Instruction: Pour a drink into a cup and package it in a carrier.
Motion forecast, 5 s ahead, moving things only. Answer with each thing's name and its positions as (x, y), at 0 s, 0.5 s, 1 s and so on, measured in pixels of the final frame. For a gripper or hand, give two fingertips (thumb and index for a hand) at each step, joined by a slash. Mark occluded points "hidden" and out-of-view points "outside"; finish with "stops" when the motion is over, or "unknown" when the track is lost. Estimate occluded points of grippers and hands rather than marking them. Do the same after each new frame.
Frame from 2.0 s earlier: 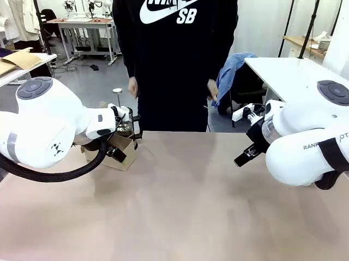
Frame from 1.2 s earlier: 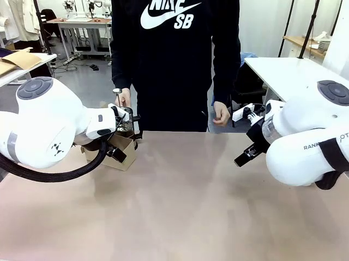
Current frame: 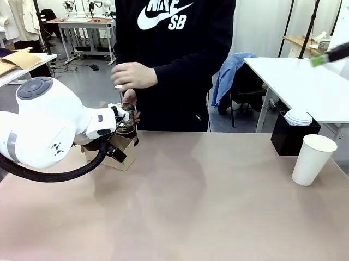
hand on the right: (118, 90)/(112, 71) (108, 74)/(98, 92) (107, 76)/(101, 96) (108, 79)/(104, 100) (108, 80)/(104, 100) (107, 80)/(105, 101) (107, 81)/(105, 102) (108, 83)/(106, 102) (108, 86)/(106, 102) (108, 88)/(107, 103) (107, 90)/(107, 103)
robot's right gripper: (315, 60)/(310, 63) outside outside outside (340, 143)/(346, 158) (329, 149)/(335, 164) (323, 149)/(328, 164) (315, 150)/(319, 165) (304, 151)/(309, 165) (303, 152)/(308, 164) (303, 151)/(307, 163)

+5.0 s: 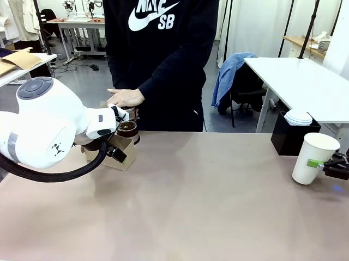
glass French press: (127, 125) (127, 117) (119, 83) (128, 70) (146, 75) (163, 82) (181, 89) (198, 96) stops
white paper cup: (314, 158) (290, 137) (237, 130) (220, 127) stops
hand on the left: (126, 103)/(135, 110) (121, 97)/(130, 103) outside (115, 52)/(119, 60) (134, 54)/(137, 62) (159, 61)/(158, 69) (185, 68)/(179, 75) (210, 74)/(200, 82) (210, 71)/(203, 82) (211, 69)/(205, 82) (210, 65)/(200, 80)
hand on the right: (107, 90)/(107, 103) (107, 83)/(105, 101) (106, 48)/(101, 65) (113, 34)/(110, 46) (133, 38)/(131, 48) (158, 47)/(161, 59) (183, 57)/(191, 69) (208, 66)/(221, 80) (207, 67)/(223, 84) (208, 67)/(224, 86) (203, 61)/(220, 78)
robot's right gripper: (303, 151)/(307, 163) (285, 127)/(283, 139) (230, 124)/(223, 133) (216, 121)/(208, 129) stops

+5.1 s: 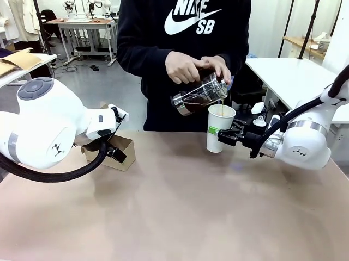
glass French press: (200, 95) (190, 94) (134, 116) (122, 123) stops
white plastic cup lid: hidden hidden hidden hidden hidden hidden hidden hidden hidden (228, 99) (225, 106)
hand on the left: (209, 65)/(199, 80) (178, 74)/(178, 85) (125, 96)/(124, 103) (115, 102)/(117, 109) (112, 106)/(110, 110) (135, 114)/(132, 118) (171, 120)/(170, 126) (193, 116)/(195, 121) (201, 117)/(203, 130) (205, 120)/(207, 141) (207, 119)/(208, 141)
hand on the right: (202, 59)/(219, 76) (174, 57)/(181, 67) (137, 76)/(131, 94) (122, 90)/(113, 103) (143, 87)/(138, 97) (211, 92)/(217, 97) (283, 103)/(301, 103) (286, 110)/(299, 110) (257, 102)/(265, 106) (221, 91)/(222, 99) (214, 99)/(215, 109)

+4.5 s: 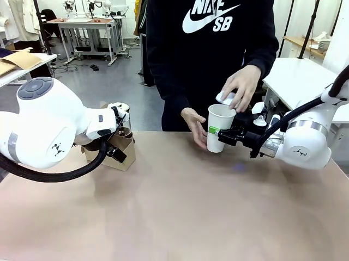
glass French press: (121, 123) (121, 123) (121, 123) (121, 123) (121, 123) (121, 123) (122, 123) (131, 120) (159, 109) (197, 94) (233, 77)
white paper cup: (219, 128) (220, 128) (220, 128) (220, 128) (220, 128) (219, 128) (219, 128) (221, 135) (216, 136) (205, 130) (199, 121)
white plastic cup lid: (228, 99) (225, 106) (222, 111) (222, 111) (222, 111) (222, 111) (221, 111) (224, 117) (219, 118) (208, 112) (202, 103)
hand on the left: (205, 120)/(207, 141) (207, 119)/(208, 141) (209, 118)/(208, 141) (205, 119)/(207, 137) (178, 122)/(182, 131) (133, 113)/(129, 118) (119, 102)/(113, 106) (131, 99)/(133, 107) (157, 90)/(164, 99) (189, 77)/(195, 87) (221, 64)/(225, 74)
hand on the right: (221, 91)/(222, 99) (214, 99)/(215, 109) (209, 105)/(209, 118) (212, 97)/(214, 108) (218, 86)/(222, 92) outside outside (238, 125)/(242, 130) outside outside outside
robot's right gripper: (215, 121)/(208, 129) (216, 121)/(208, 129) (216, 121)/(209, 129) (216, 122)/(209, 129) (216, 122)/(208, 129) (216, 122)/(208, 129) (216, 122)/(208, 129) (218, 134)/(211, 142) (219, 133)/(212, 141) (222, 133)/(215, 141) (193, 114)/(187, 122)

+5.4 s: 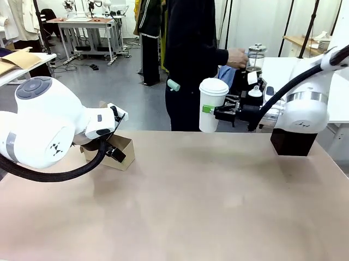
glass French press: (255, 63) (279, 56) hidden hidden (304, 60) stops
white paper cup: (212, 106) (215, 77) (207, 54) stops
white plastic cup lid: (214, 86) (219, 53) (209, 24) stops
hand on the left: (246, 52)/(248, 60) outside outside outside outside outside outside (244, 95)/(249, 98) (248, 95)/(253, 98) (250, 96)/(256, 98) (253, 96)/(258, 98)
robot's left gripper: (123, 161)/(104, 148) (123, 161)/(104, 148) (123, 161)/(104, 148) (123, 161)/(104, 148) (123, 161)/(104, 148) (121, 157)/(102, 144) (102, 117)/(78, 106) (104, 105)/(80, 97) (113, 115)/(90, 109) (108, 116)/(97, 113) (102, 116)/(100, 115)
robot's right gripper: (206, 100)/(202, 108) (209, 68)/(206, 76) (200, 48)/(196, 54) stops

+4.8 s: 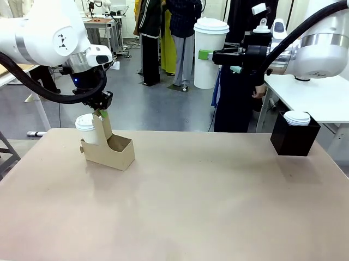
white paper cup: (209, 54) (209, 54) (209, 54) (209, 54) (209, 54) (209, 54) (209, 54) (209, 54) (210, 59) (210, 65) (212, 102)
white plastic cup lid: (212, 26) (212, 26) (212, 26) (212, 26) (212, 26) (212, 26) (212, 26) (212, 26) (213, 31) (214, 37) (215, 75)
brown cardboard cup carrier: (107, 145) (107, 146) (108, 141) (119, 134) (147, 151) (166, 173) (171, 181) (175, 188) stops
white paper cup with lid: (92, 135) (92, 135) (92, 129) (101, 121) (128, 139) (148, 161) (154, 167) (160, 174) (160, 177) stops
hand on the left: (252, 96)/(258, 98) (253, 95)/(258, 97) (252, 95)/(257, 97) (249, 94)/(255, 97) (244, 93)/(249, 95) (240, 92)/(245, 95) outside outside outside outside (187, 105)/(185, 110)
hand on the right: outside outside outside outside outside outside outside (249, 92)/(246, 97) (245, 100)/(245, 104) (240, 109)/(243, 113) outside
robot's left gripper: (103, 116)/(100, 115) (102, 116)/(100, 116) (102, 114)/(100, 113) (108, 97)/(105, 96) (149, 112)/(145, 111) (170, 139)/(166, 139) (178, 152)/(175, 152) (182, 150)/(178, 150) (182, 146)/(178, 146) (182, 128)/(163, 128) (146, 115)/(124, 110)
robot's right gripper: (201, 49)/(198, 54) (201, 49)/(198, 54) (201, 49)/(198, 54) (201, 49)/(198, 54) (201, 49)/(198, 54) (201, 49)/(198, 54) (201, 49)/(198, 54) (201, 49)/(198, 54) (201, 49)/(198, 54) (202, 61)/(202, 66) (202, 93)/(208, 101)

